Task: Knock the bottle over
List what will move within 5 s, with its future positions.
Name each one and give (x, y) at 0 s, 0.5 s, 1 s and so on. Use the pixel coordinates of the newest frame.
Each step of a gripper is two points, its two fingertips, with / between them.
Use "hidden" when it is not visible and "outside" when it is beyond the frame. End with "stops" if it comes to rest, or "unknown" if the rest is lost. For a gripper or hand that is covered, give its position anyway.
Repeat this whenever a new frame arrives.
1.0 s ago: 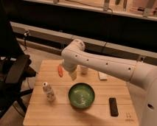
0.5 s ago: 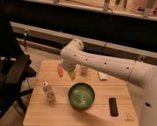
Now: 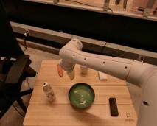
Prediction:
clear plastic bottle: (49, 93) (49, 93) (49, 93) (48, 93) (48, 93) (48, 93) (47, 93) stops
robot's right gripper: (72, 79)/(60, 67) (67, 78)/(60, 72) (61, 79)/(60, 78) (58, 85)/(57, 84) (57, 86)/(56, 86) (55, 87)/(54, 86) (54, 87)/(53, 86) (53, 87)/(52, 87) (53, 87)/(52, 87) stops

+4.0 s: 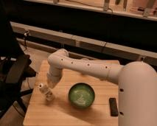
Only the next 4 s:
clear plastic bottle: (47, 93) (46, 93) (46, 93) (46, 92) (46, 92) (45, 92) (45, 92) (44, 93) (43, 94)
robot's right gripper: (53, 87)/(52, 87) (52, 87)/(51, 87) (52, 87)/(51, 87) (52, 87)/(51, 87) (51, 87)/(50, 87) (51, 87)/(50, 87) (51, 87)/(50, 87) (50, 88)/(49, 88) (50, 90)/(48, 89)

